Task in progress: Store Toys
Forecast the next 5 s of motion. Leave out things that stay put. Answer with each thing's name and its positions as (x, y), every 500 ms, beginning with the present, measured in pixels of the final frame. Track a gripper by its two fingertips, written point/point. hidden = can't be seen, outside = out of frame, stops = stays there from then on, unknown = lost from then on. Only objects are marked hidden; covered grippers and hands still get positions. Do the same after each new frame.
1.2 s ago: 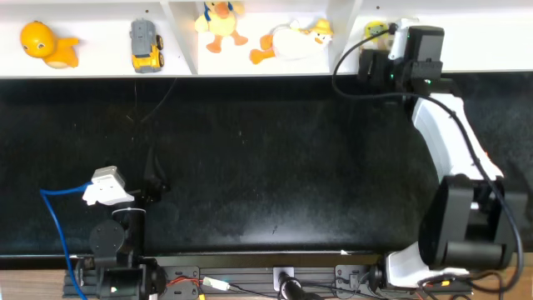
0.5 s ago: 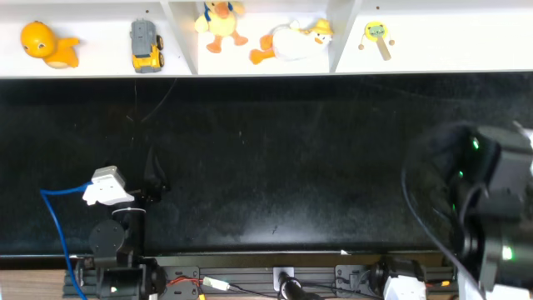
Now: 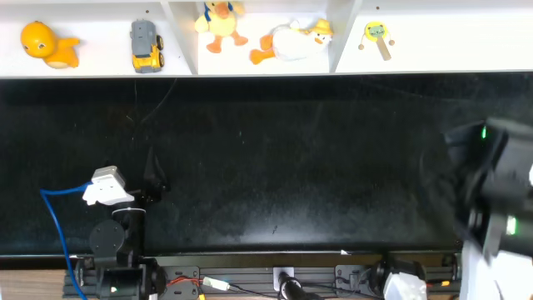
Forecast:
multicolored puzzle cube: hidden (469, 164) (469, 164) (469, 164) (468, 164) (467, 162) (472, 152) hidden (485, 45) (481, 36) (472, 34)
right gripper: (447, 177)/(468, 146) (478, 181)/(472, 141) (481, 182)/(466, 142) (476, 183)/(457, 145) (474, 174)/(458, 144) (473, 173)/(458, 145) (481, 165)/(463, 136) (488, 102)/(492, 76) (473, 53)/(500, 45) (466, 29)/(497, 33) (459, 26)/(490, 30)

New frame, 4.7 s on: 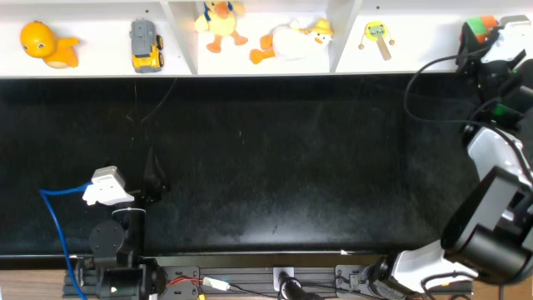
multicolored puzzle cube: (479, 30) (468, 37) (466, 43) (463, 48) stops
right gripper: (465, 22)/(496, 28) (456, 28)/(486, 32) (450, 40)/(488, 37) (444, 53)/(491, 41) (440, 67)/(492, 52) (436, 74)/(489, 58) (411, 77)/(463, 61) (370, 90)/(421, 79) (380, 128)/(429, 132) (380, 142)/(421, 152) (376, 144)/(421, 151)

